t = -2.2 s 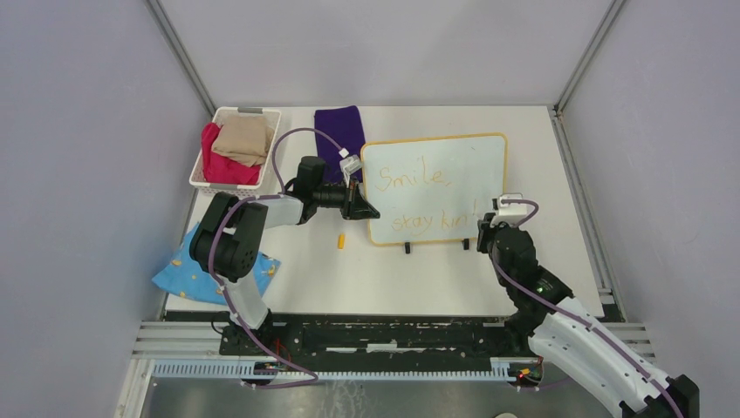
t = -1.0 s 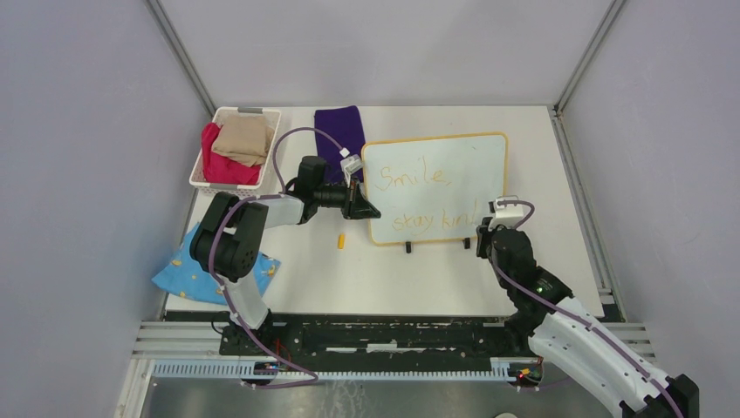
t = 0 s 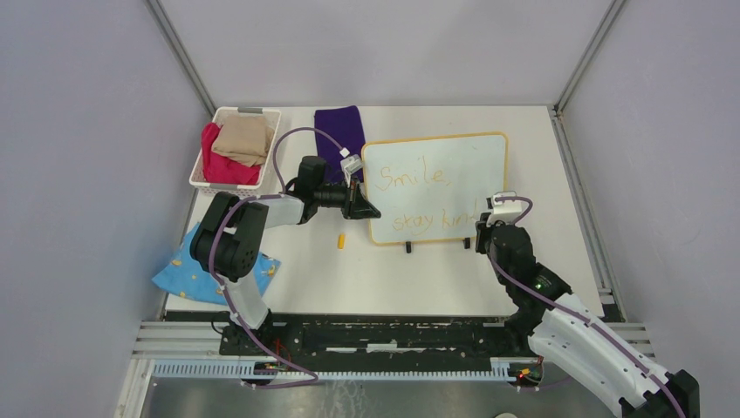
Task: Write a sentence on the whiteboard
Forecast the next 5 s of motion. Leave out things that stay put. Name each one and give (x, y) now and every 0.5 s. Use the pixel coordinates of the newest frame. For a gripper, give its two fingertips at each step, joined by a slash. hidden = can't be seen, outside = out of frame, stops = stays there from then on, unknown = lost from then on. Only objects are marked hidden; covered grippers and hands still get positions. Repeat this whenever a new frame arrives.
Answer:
white marker: (479, 223) (475, 226) (477, 230) (482, 229) (483, 223) (478, 218) (466, 216) stops
robot's right gripper: (478, 223)/(481, 222) (475, 227)/(478, 226) (477, 231)/(480, 231) (482, 231)/(485, 231) (486, 223)/(489, 223) (478, 220)/(481, 219) (467, 213)/(470, 212) stops

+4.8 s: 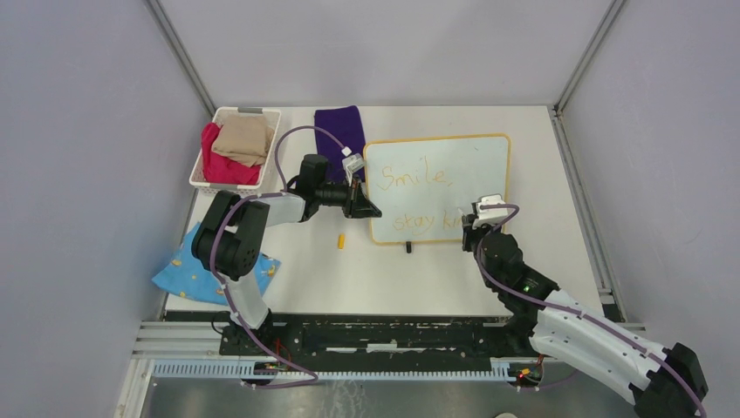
white marker: (464, 216) (463, 215) (479, 227) (490, 236) (490, 237) (489, 235) (489, 235) (489, 236) (489, 236) (496, 223) (483, 215)
robot's right gripper: (465, 216)/(468, 215) (464, 215)/(467, 215) (484, 218)/(487, 218) (493, 236)/(496, 237) (490, 236)/(493, 237) (491, 235)/(494, 235) (490, 235)/(493, 235) (491, 235)/(494, 236) (491, 236)/(494, 237) (497, 226)/(500, 226) (485, 214)/(488, 214)

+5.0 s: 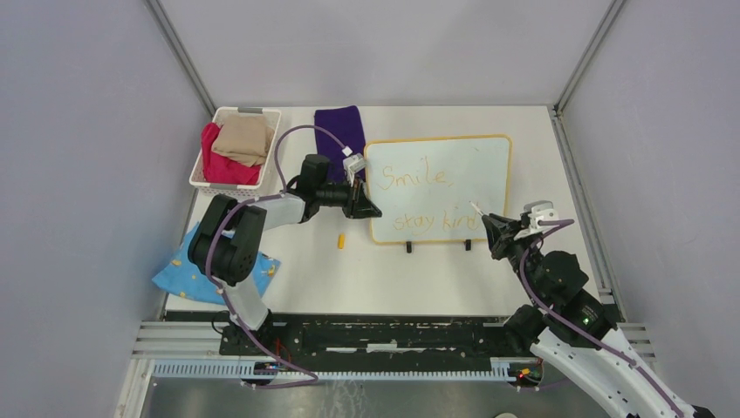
white marker: (482, 215) (472, 219) (468, 219) (467, 218) (464, 213) (458, 209) (457, 210) (463, 210) (473, 207) (484, 204) (488, 202)
robot's left gripper: (379, 212)/(381, 214) (367, 222)/(375, 228) (353, 207)/(372, 220) (339, 196)/(363, 206) (293, 167)/(324, 165) (308, 191)/(339, 189) (359, 227)/(385, 237) (380, 239)/(400, 249) (394, 249)/(413, 256) (399, 245)/(414, 250) (405, 243)/(411, 245)
robot's right gripper: (484, 215)/(487, 214) (474, 220)/(477, 218) (470, 221)/(472, 219) (469, 219)/(472, 217) (465, 215)/(468, 213) (457, 207)/(460, 205) (458, 212)/(461, 211) (464, 210)/(467, 209) (482, 206)/(485, 205) (489, 204)/(492, 203) (491, 203)/(494, 202)

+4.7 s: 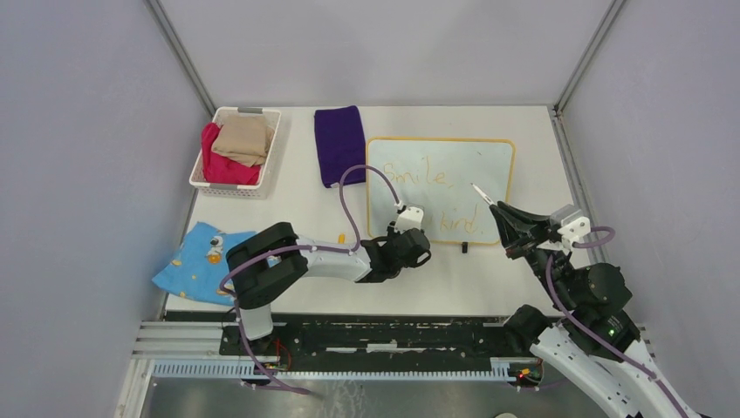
yellow-framed whiteboard: (439, 191) (443, 188) (446, 185) (438, 166) stops
white marker: (489, 202) (488, 202) (487, 201) (487, 203) (487, 203) (478, 204) (467, 205) (460, 210) stops
robot's left gripper: (402, 245)/(415, 248) (407, 241)/(412, 242) (405, 234)/(409, 234) (408, 221)/(412, 221) (394, 225)/(417, 225) (350, 200)/(385, 200) (308, 213)/(340, 211) (322, 237)/(348, 237) (328, 232)/(346, 234) (332, 235)/(345, 237) (334, 238)/(344, 239)
robot's right gripper: (492, 203)/(495, 202) (491, 203)/(494, 202) (490, 203)/(493, 202) (489, 204)/(492, 202) (490, 204)/(493, 202) (480, 205)/(483, 203) (467, 206)/(470, 204) (461, 212)/(463, 210) stops

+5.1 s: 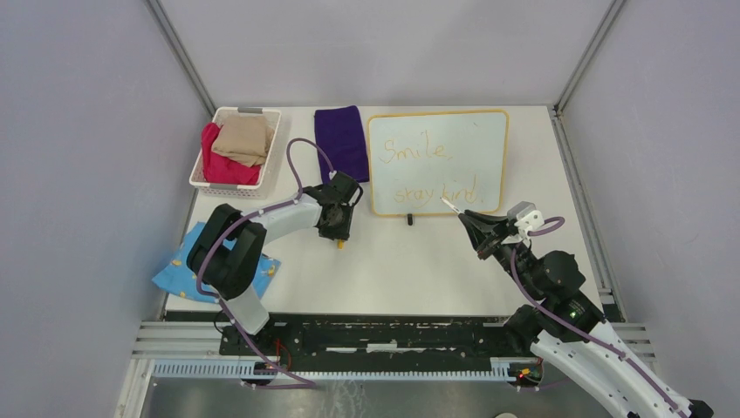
white marker: (459, 210) (459, 211) (458, 212) (455, 205) (451, 182) (442, 133) (439, 144) (421, 166) (396, 182) (405, 175) (412, 171)
yellow marker cap: (340, 241) (338, 242) (338, 242) (340, 226) (348, 180) (354, 152) (351, 121) (354, 112) (360, 114) (369, 120) (375, 125)
robot's left gripper: (335, 238)/(344, 239) (339, 239)/(341, 239) (339, 241)/(339, 241) (340, 223)/(340, 223) (348, 173)/(348, 173) (354, 150)/(354, 150) (344, 111)/(344, 111) (349, 102)/(349, 102) (358, 108)/(358, 108) (368, 115)/(368, 115) (374, 120)/(374, 120)
robot's right gripper: (460, 213)/(463, 211) (460, 213)/(463, 211) (460, 214)/(462, 212) (458, 214)/(461, 212) (454, 185)/(456, 183) (454, 131)/(458, 129) (442, 151)/(446, 149) (425, 167)/(429, 164) (399, 185)/(402, 182) (414, 175)/(418, 172) (415, 174)/(419, 171)

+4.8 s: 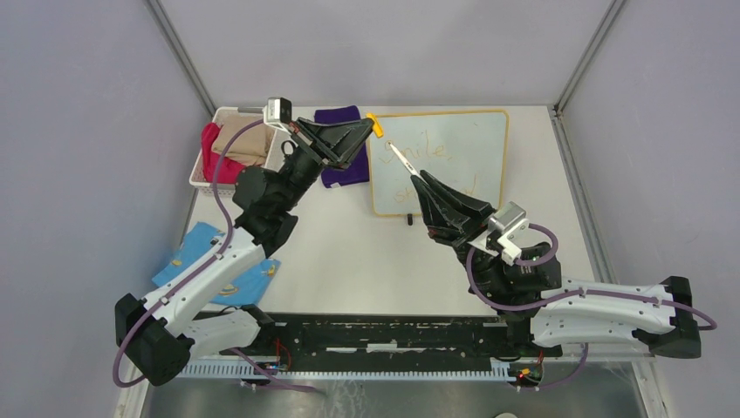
yellow marker cap: (375, 125) (377, 127) (380, 129) (383, 132) (387, 134) (392, 137) (394, 138) (397, 139) stops
robot's left gripper: (372, 119)/(372, 119) (374, 120)/(374, 120) (378, 124)/(378, 124) (382, 126)/(382, 126) (384, 128)/(384, 128) (390, 133)/(390, 133) (392, 134)/(392, 134) (395, 135)/(395, 135) (400, 137)/(400, 137) (395, 139)/(395, 138) (407, 162)/(406, 162)

